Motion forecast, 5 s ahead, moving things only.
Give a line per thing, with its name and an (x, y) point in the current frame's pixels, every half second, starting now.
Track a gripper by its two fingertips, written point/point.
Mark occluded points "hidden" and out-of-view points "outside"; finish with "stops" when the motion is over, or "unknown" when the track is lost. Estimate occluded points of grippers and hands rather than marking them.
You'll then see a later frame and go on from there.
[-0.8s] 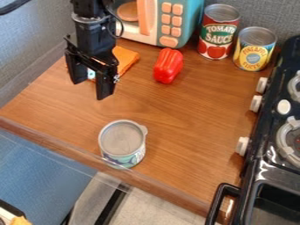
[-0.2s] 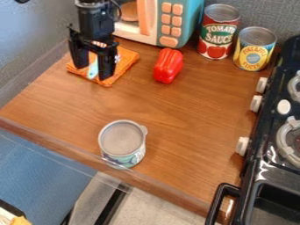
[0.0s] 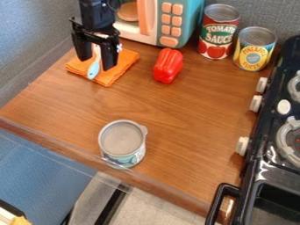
white spatula with light blue handle: (98, 56) (98, 56) (99, 56) (100, 56) (101, 56) (103, 56) (102, 54) (122, 56) (162, 70) (185, 89) (192, 102)
black robot gripper: (85, 59)/(110, 68) (79, 60)/(104, 68) (76, 63)/(101, 70) (79, 68)/(99, 73) (82, 73)/(98, 77) (84, 76)/(97, 80) (83, 75)/(96, 79) (101, 79)/(115, 84) (138, 95)/(153, 100) (159, 109)/(180, 118) (163, 114)/(194, 129)

